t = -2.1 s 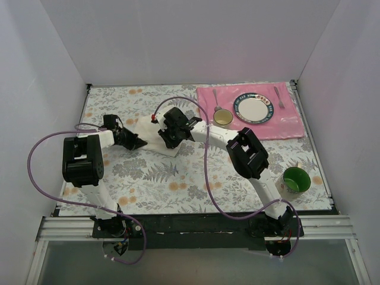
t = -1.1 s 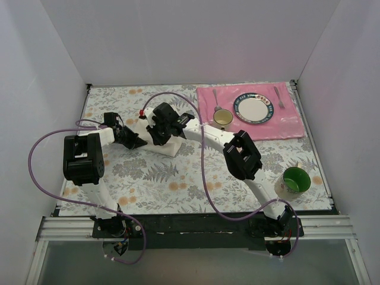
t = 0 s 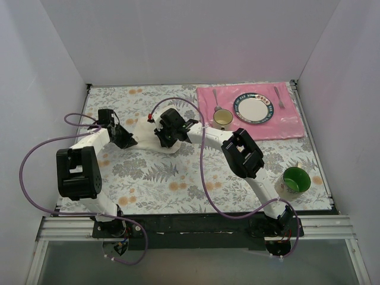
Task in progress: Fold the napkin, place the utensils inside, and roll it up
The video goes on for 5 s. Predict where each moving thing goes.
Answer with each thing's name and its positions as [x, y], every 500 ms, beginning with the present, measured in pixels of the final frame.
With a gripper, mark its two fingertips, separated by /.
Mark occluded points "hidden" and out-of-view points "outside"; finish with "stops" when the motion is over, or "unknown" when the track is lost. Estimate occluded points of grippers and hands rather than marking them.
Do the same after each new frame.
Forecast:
white cloth napkin: [159, 133] [159, 133] [160, 134] [161, 138] [165, 144] [166, 154] [168, 157] [169, 158] [174, 156] stops
robot's left gripper: [136, 143]/[137, 142] [133, 143]/[134, 142] [134, 140]/[134, 139] [140, 137]/[141, 136] [151, 151]/[152, 150] [153, 165]/[155, 164] [165, 161]/[167, 160] [167, 169]/[168, 168] stops
robot's right gripper: [162, 146]/[162, 146] [162, 146]/[162, 146] [163, 147]/[163, 147] [165, 150]/[165, 150] [169, 157]/[169, 157] [174, 167]/[174, 167] [177, 170]/[177, 170] [177, 173]/[181, 166] [171, 185]/[174, 171] [181, 171]/[186, 160] [197, 172]/[197, 171]

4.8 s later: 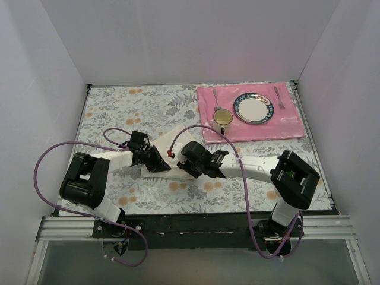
robot's left gripper: [169, 169]/[171, 168] [169, 169]/[170, 168] [170, 169]/[171, 168] [170, 169]/[171, 168] [156, 165]/[162, 159] [147, 170]/[154, 159] [153, 184]/[160, 172] [154, 179]/[160, 169] [158, 174]/[159, 172] stops
robot's right gripper: [190, 170]/[192, 166] [199, 171]/[201, 168] [173, 181]/[177, 168] [172, 182]/[175, 171] [174, 175]/[175, 173] [172, 173]/[172, 173] [172, 174]/[172, 174] [172, 175]/[172, 175] [172, 176]/[172, 175] [169, 183]/[173, 175] [168, 181]/[173, 172]

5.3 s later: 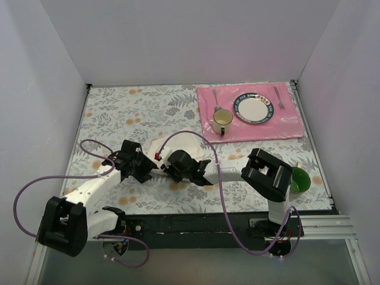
white cloth napkin: [176, 156] [173, 157] [171, 162] [178, 164] [180, 164] [181, 164] [179, 165] [178, 166] [176, 166] stops
robot's left gripper: [152, 176]/[157, 168] [146, 179]/[158, 164] [151, 183]/[157, 174] [155, 176]/[156, 175] [155, 177]/[156, 176] [155, 178]/[156, 176] [147, 176]/[155, 167] [159, 170]/[163, 166] [158, 160]/[162, 156] [162, 163]/[164, 161] [159, 175]/[161, 173]
robot's right gripper: [170, 175]/[172, 172] [165, 175]/[166, 173] [169, 179]/[170, 178] [169, 182]/[171, 178] [171, 188]/[178, 175] [170, 184]/[172, 179] [171, 179]/[171, 179] [171, 178]/[171, 178] [172, 178]/[172, 178] [169, 181]/[169, 181] [168, 182]/[168, 182]

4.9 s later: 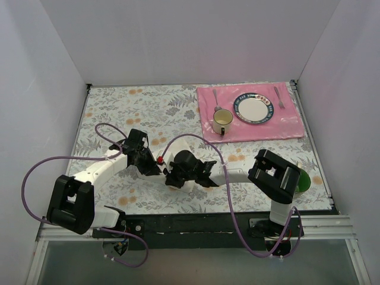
robot's left gripper: [159, 173]/[161, 171] [159, 177]/[160, 176] [160, 177]/[162, 176] [158, 177]/[162, 174] [157, 161]/[162, 157] [159, 176]/[161, 174] [153, 179]/[154, 178] [154, 176]/[155, 175] stops
robot's right gripper: [167, 181]/[167, 181] [167, 182]/[167, 182] [171, 189]/[174, 180] [175, 193]/[180, 182] [175, 186]/[180, 176] [188, 187]/[188, 185] [186, 186]/[187, 185] [181, 183]/[186, 173] [166, 192]/[171, 179] [171, 195]/[176, 183] [166, 186]/[167, 183]

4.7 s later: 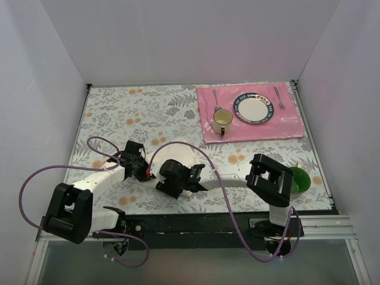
white cloth napkin: [173, 169] [166, 165] [163, 165] [164, 166] [166, 167] [168, 167] [168, 166] [168, 164] [167, 164] [165, 165] [164, 166]
robot's left gripper: [155, 176]/[156, 175] [144, 171]/[148, 166] [142, 176]/[149, 166] [145, 185]/[152, 173] [147, 180]/[151, 173] [149, 176]/[151, 173] [150, 175]/[151, 172] [150, 176]/[152, 173] [149, 176]/[151, 174] [142, 181]/[150, 168] [138, 174]/[148, 160]
robot's right gripper: [169, 193]/[173, 183] [161, 184]/[162, 182] [158, 181]/[159, 180] [159, 182]/[159, 181] [159, 182]/[159, 181] [158, 182]/[160, 179] [161, 187]/[167, 176] [158, 188]/[163, 175] [158, 180]/[160, 177] [157, 178]/[157, 178] [156, 178]/[156, 178]

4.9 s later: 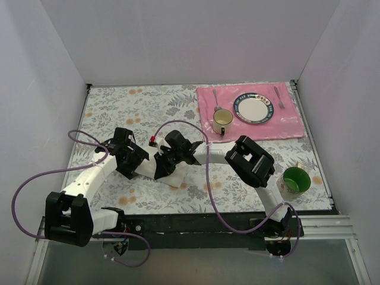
robot's left gripper: [137, 174]/[147, 160] [138, 177]/[148, 163] [140, 174]/[142, 171] [141, 173]/[142, 172] [141, 173]/[142, 172] [142, 173]/[143, 172] [142, 173]/[143, 171] [133, 169]/[145, 156] [136, 174]/[149, 160] [140, 173]/[144, 168] [142, 170]/[143, 168]
robot's right gripper: [156, 178]/[156, 178] [156, 178]/[156, 178] [157, 180]/[157, 180] [155, 182]/[158, 179] [157, 184]/[163, 171] [153, 186]/[159, 174] [157, 179]/[158, 178] [157, 177]/[157, 176] [156, 176]/[157, 176] [155, 178]/[156, 178] [154, 181]/[158, 175]

